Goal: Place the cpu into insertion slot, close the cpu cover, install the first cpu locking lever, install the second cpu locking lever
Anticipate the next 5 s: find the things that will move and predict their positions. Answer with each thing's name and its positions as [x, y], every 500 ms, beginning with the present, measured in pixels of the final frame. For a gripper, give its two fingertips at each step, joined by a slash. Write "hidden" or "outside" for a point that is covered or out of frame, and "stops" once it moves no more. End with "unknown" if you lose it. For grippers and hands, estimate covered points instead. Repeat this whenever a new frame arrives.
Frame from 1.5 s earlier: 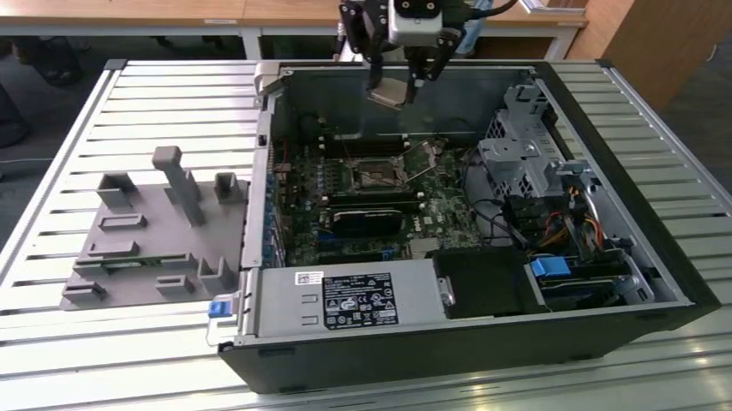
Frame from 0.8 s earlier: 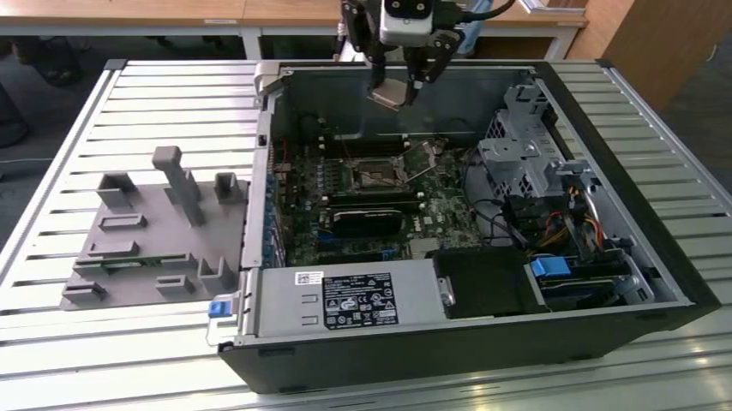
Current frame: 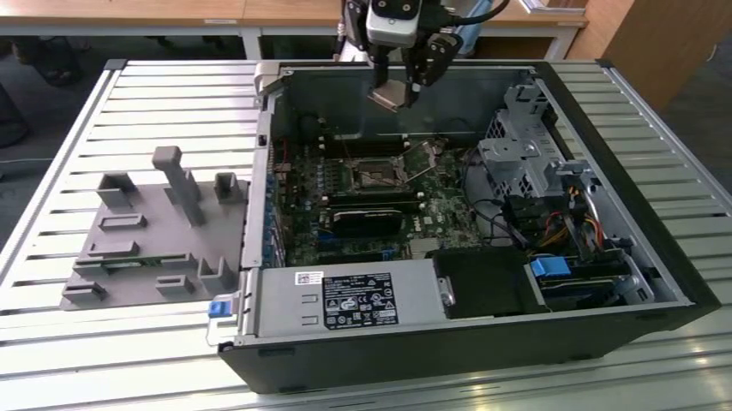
gripper: [408, 114]/[381, 98] [407, 115]/[383, 98] [407, 117]/[384, 99] [407, 118]/[386, 99] [406, 119]/[387, 100] [406, 121]/[388, 101] [405, 122]/[388, 102] [404, 124]/[389, 103] stops

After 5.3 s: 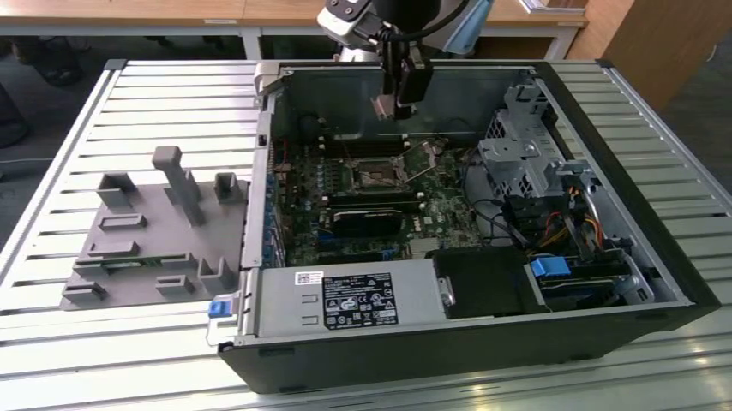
silver cpu chip: [388, 106] [387, 109] [386, 113] [385, 118] [385, 121] [385, 124] [384, 126] [384, 128] [384, 130] stops
gripper: [400, 129]/[391, 107] [398, 132]/[390, 110] [396, 135]/[389, 113] [395, 140]/[389, 118] [394, 142]/[389, 120] [394, 146]/[389, 125] [393, 147]/[388, 126] [393, 149]/[388, 128] [393, 152]/[388, 130] stops

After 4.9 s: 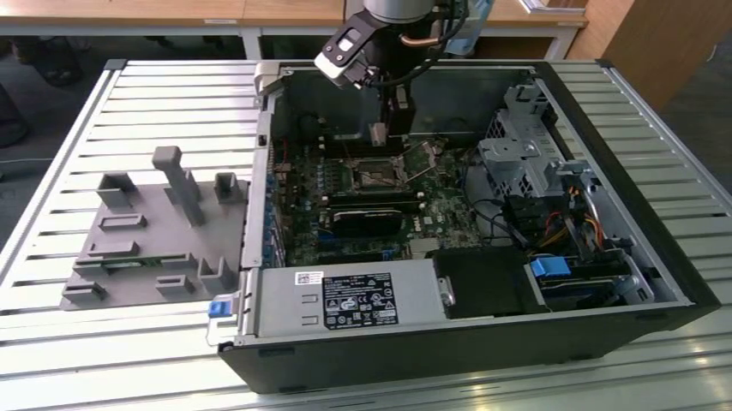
silver cpu chip: [383, 134] [382, 136] [382, 139] [381, 142] [381, 145] [381, 148] [380, 150] [379, 153] [377, 158] stops
gripper: [392, 155]/[387, 134] [391, 156]/[387, 135] [390, 160]/[386, 139] [389, 163]/[385, 142] [389, 166]/[385, 145] [388, 169]/[384, 148] [387, 172]/[383, 151] [385, 175]/[381, 154] [384, 178]/[380, 157] stops

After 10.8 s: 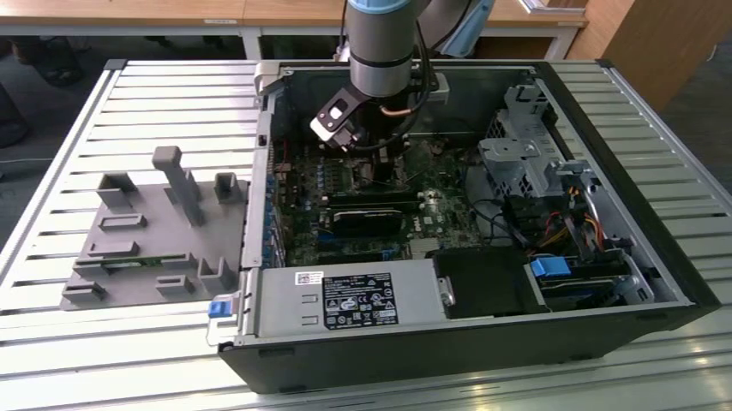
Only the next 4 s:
gripper: [378, 192]/[375, 173] [378, 192]/[375, 173] [378, 193]/[375, 171] [378, 194]/[375, 171] [379, 192]/[375, 169] [379, 190]/[375, 167] [378, 184]/[376, 171] [377, 180]/[377, 175] [377, 177]/[377, 176]

